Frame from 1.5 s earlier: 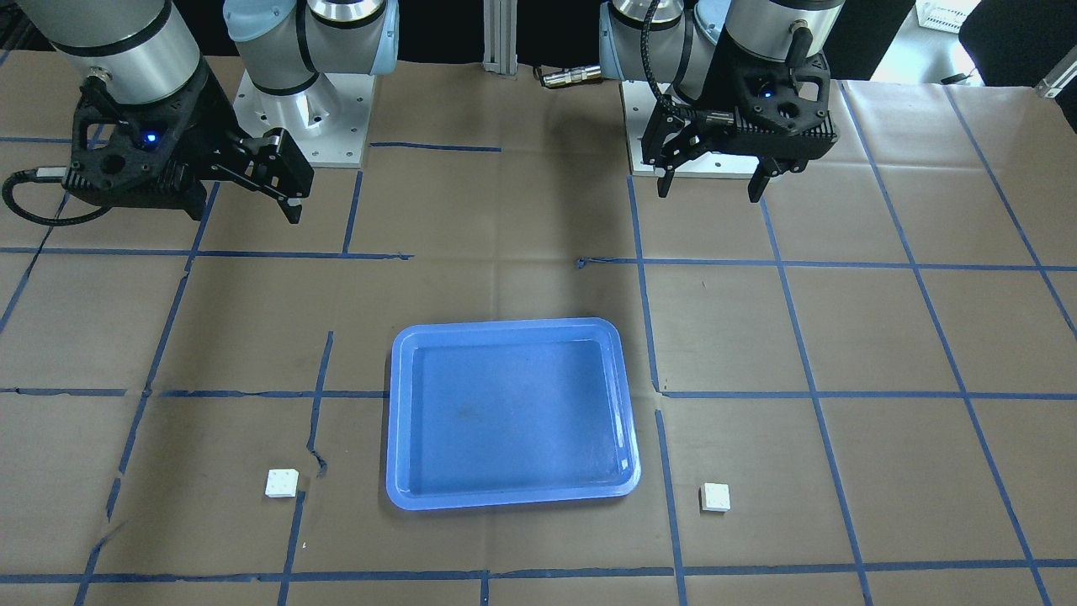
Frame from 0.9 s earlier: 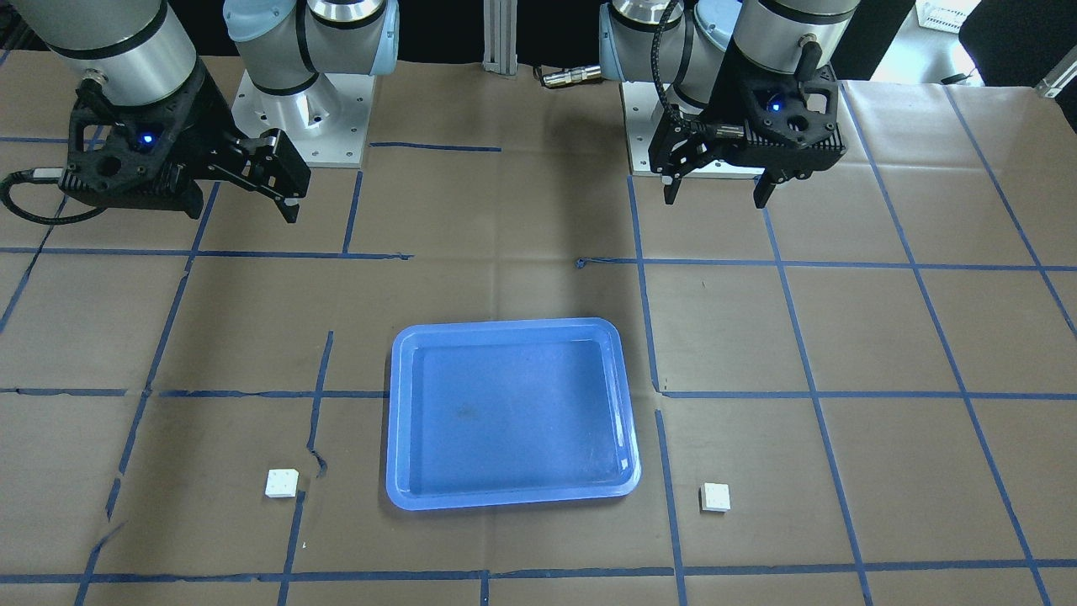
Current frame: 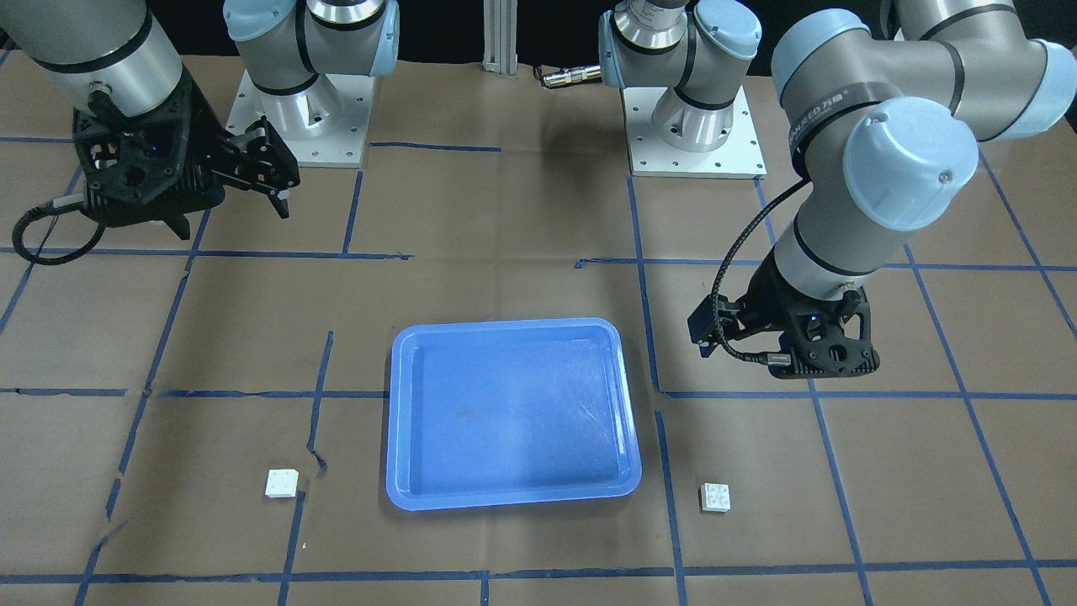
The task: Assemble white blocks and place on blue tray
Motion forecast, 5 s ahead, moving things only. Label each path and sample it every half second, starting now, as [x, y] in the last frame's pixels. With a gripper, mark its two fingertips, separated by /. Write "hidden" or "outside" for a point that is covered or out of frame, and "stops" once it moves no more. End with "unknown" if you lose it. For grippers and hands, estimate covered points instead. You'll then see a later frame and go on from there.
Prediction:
small white block: [715, 497] [715, 497] [715, 497] [716, 497] [719, 497] [723, 497] [725, 497] hidden [560, 427] [523, 403] [504, 388]
robot's left gripper: [778, 345]/[704, 347] [766, 416]/[697, 415] [769, 462]/[703, 460] [763, 479]/[700, 477] [756, 491]/[695, 488] [743, 493]/[696, 490] [731, 494]/[707, 490] [665, 475]/[643, 461] [570, 437]/[560, 416] [520, 409]/[519, 388] [514, 397]/[513, 376]
robot's right gripper: [282, 213]/[192, 233] [259, 229]/[182, 281] [236, 269]/[193, 344] [171, 342]/[137, 429] [175, 378]/[146, 467] [219, 387]/[202, 467] [251, 414]/[235, 484] [271, 431]/[260, 496] [274, 444]/[262, 508] [278, 451]/[269, 503] [280, 459]/[274, 498]

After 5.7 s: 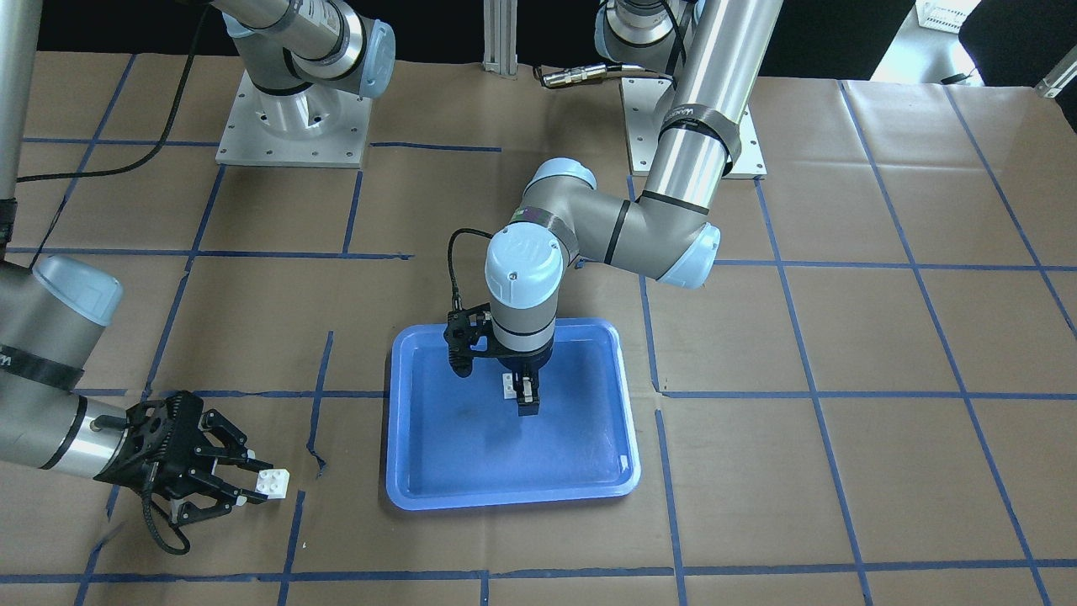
small white block: [273, 483] [321, 453] [369, 423] [417, 393] [452, 394] [481, 396] [488, 390] [492, 386] stops
robot's left gripper: [524, 406]/[520, 367] [547, 402]/[536, 347] [619, 325]/[592, 267] [660, 253]/[619, 199] [707, 228]/[636, 196] [721, 207]/[641, 202] [740, 204]/[659, 204] stops
robot's right gripper: [269, 470]/[264, 496] [262, 431]/[256, 458] [311, 388]/[306, 413] [407, 378]/[404, 403] [467, 373]/[463, 395] [479, 387]/[476, 408] [486, 380]/[483, 401] [488, 377]/[486, 398] stops

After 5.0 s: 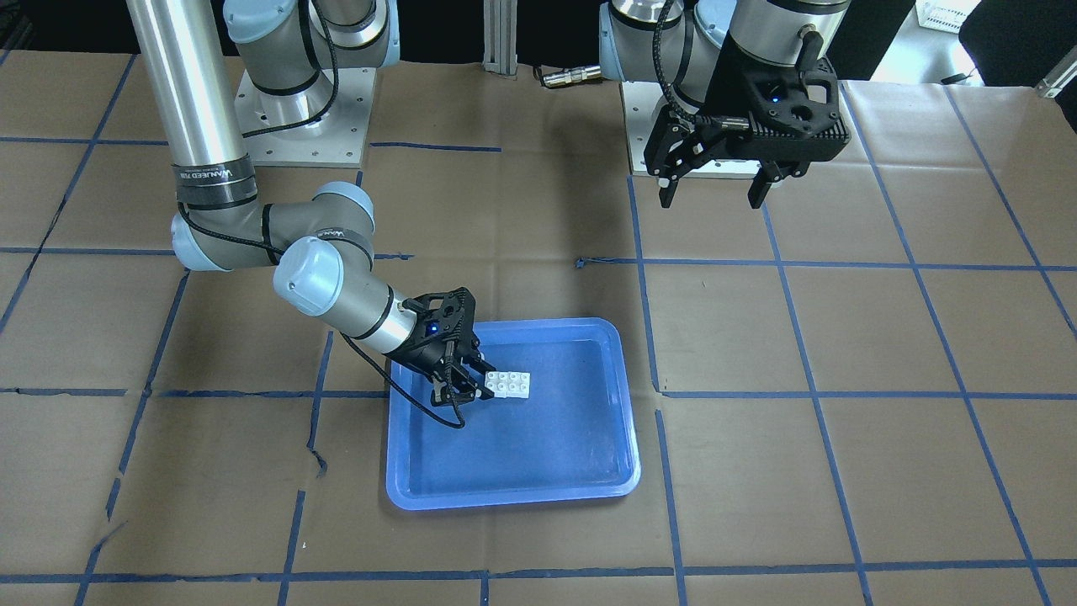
robot's right gripper: [492, 375]/[490, 395] [492, 374]/[490, 395] [492, 372]/[490, 393] [492, 373]/[490, 393] [492, 373]/[491, 393] [492, 373]/[491, 393] [493, 368]/[490, 399] [488, 364]/[478, 419] [452, 354]/[429, 415] [399, 326]/[346, 381] [358, 272]/[282, 300]

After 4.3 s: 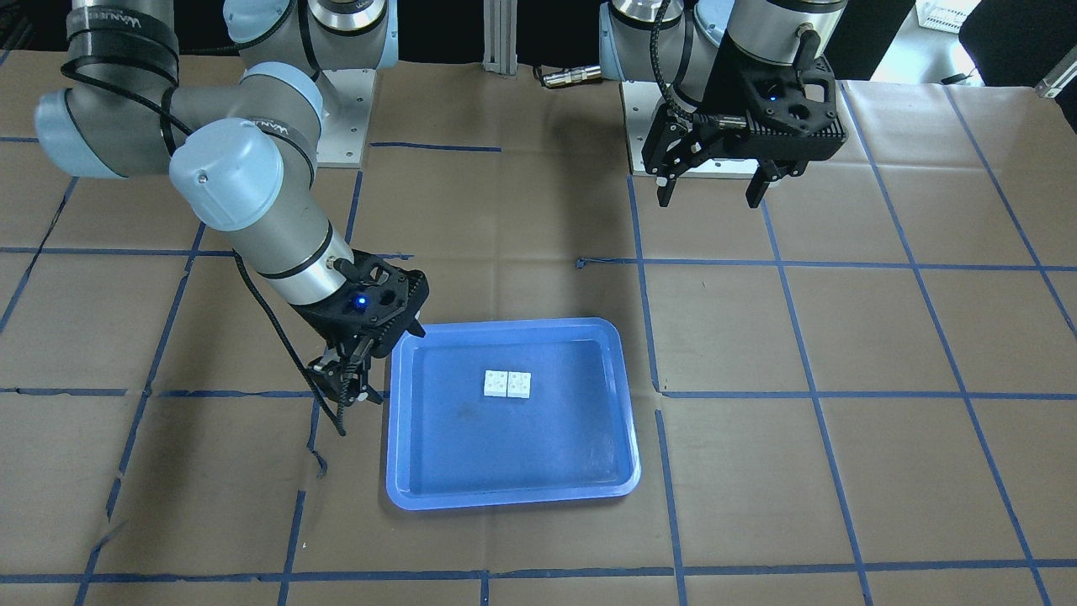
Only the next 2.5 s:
robot's right gripper: [419, 339]/[381, 399] [377, 296]/[308, 337] [340, 247]/[258, 263] [312, 222]/[223, 230] [294, 223]/[204, 229] [286, 219]/[196, 225]

